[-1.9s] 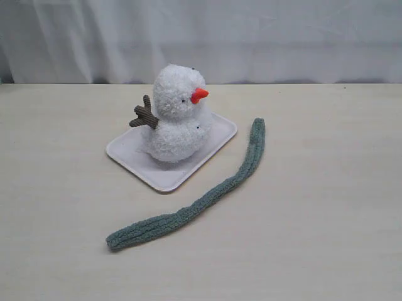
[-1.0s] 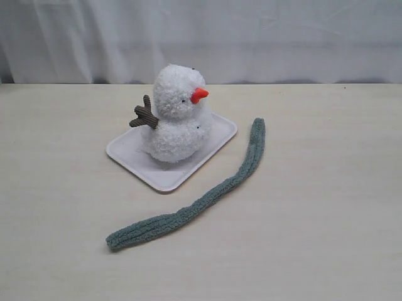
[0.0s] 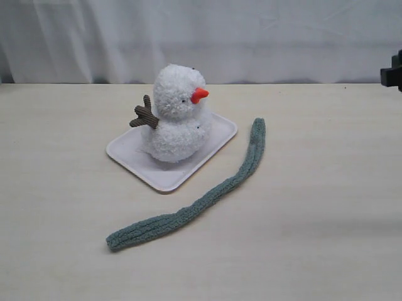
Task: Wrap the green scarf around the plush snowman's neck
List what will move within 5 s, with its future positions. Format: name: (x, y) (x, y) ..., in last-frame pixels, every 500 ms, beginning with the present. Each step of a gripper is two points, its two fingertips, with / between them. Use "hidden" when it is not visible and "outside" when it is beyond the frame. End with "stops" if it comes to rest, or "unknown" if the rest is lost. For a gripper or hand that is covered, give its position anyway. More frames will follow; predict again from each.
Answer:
green scarf: (200, 198) (200, 198) (200, 198) (200, 198) (197, 194) (194, 191) (192, 187) (225, 113) (209, 53) (156, 91) (139, 69)
robot's right gripper: (396, 61)/outside (313, 155)/(335, 126) (231, 198)/(230, 158) (221, 207)/(213, 172) (232, 212)/(222, 182) (225, 204)/(216, 175) (211, 165)/(210, 162) (222, 58)/(222, 55) outside (147, 27)/(147, 23) (129, 5)/(129, 1)

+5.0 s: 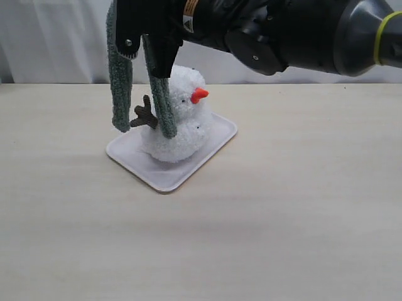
green scarf: (139, 69) (175, 60) (178, 79) (182, 99) (181, 104) (181, 107) (184, 107) (183, 103) (182, 99) stops
robot's right gripper: (129, 5)/(129, 1) outside (189, 23)/(188, 20) (152, 48)/(151, 46) (158, 64)/(156, 60) (166, 69)/(161, 31) (167, 62)/(178, 23) (162, 45)/(180, 7) (156, 65)/(172, 33) (169, 80)/(184, 48) (174, 80)/(194, 53)

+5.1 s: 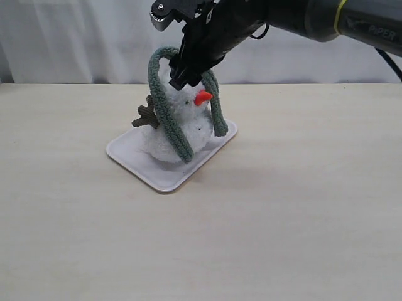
green scarf: (183, 100) (183, 100) (183, 100) (183, 100) (182, 100) (181, 100) (173, 100) (174, 100) (174, 100) (176, 101) (177, 105)
white plush snowman: (178, 117) (178, 117) (178, 117) (178, 117) (177, 117) (176, 118) (169, 117) (170, 117) (170, 117) (171, 117) (173, 121)
robot's right gripper: (174, 79)/(195, 53) (227, 62)/(244, 52) (241, 66)/(262, 67) (245, 117)/(262, 123) (234, 123)/(251, 128) (228, 128)/(243, 131) (226, 133)/(230, 133) (228, 135)/(229, 136) (221, 116)/(223, 117) (217, 126)/(219, 126) (221, 141)/(222, 141)

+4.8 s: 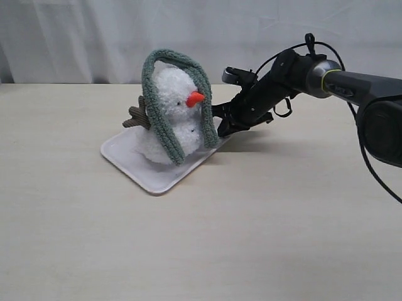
green scarf: (176, 102) (180, 110) (180, 110) (175, 111) (173, 125) (176, 136) (184, 138) (196, 145) (197, 154) stops
white plush snowman: (171, 119) (175, 125) (175, 125) (170, 126) (169, 136) (172, 143) (180, 146) (192, 153) (195, 162) stops
white rectangular tray: (166, 149) (174, 154) (174, 154) (170, 156) (166, 167) (169, 175) (179, 178) (192, 186) (195, 195) stops
robot's right gripper: (220, 134)/(221, 134) (226, 150)/(227, 150) (234, 125)/(245, 124) (229, 145)/(238, 145) (232, 155)/(236, 155) (235, 159)/(239, 159) (247, 167)/(251, 167) (262, 184)/(267, 185) (266, 201)/(271, 202) (258, 201)/(284, 207) (257, 167)/(283, 170)

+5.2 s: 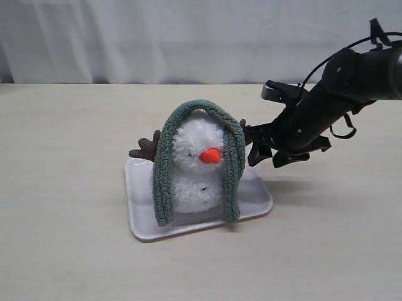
green scarf: (197, 156) (197, 154) (192, 156) (204, 145) (209, 149) (209, 149) (209, 149) (209, 150) (211, 147) (212, 143) (210, 148)
white plush snowman: (195, 164) (195, 162) (190, 164) (203, 150) (208, 154) stops
white rectangular tray: (197, 196) (197, 196) (194, 197) (207, 178) (210, 181) stops
robot's right gripper: (249, 162)/(274, 165) (242, 173)/(264, 173) (252, 182)/(256, 182) (268, 184)/(273, 185) (266, 181)/(285, 184) (293, 152)/(324, 155) (248, 132)/(280, 127) (233, 120)/(261, 110) (244, 119)/(247, 118) (246, 90)/(248, 89) (233, 98)/(236, 97)

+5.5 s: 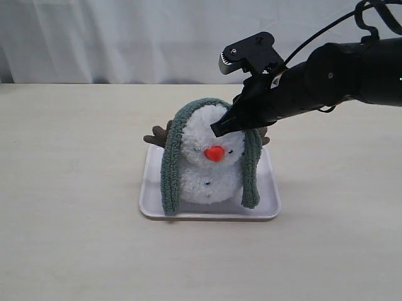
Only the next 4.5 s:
green scarf: (209, 152) (210, 152) (211, 152) (213, 153) (219, 158) stops
white plush snowman: (210, 155) (211, 154) (212, 153) (214, 153) (220, 157) stops
robot's right gripper: (231, 117)/(233, 116) (227, 109)/(250, 103) (199, 115)/(205, 112) (192, 114)/(194, 113) (189, 130)/(191, 129) (156, 119)/(194, 108) (145, 196)/(184, 184) (145, 208)/(181, 199) (156, 213)/(187, 204) (174, 202)/(177, 201)

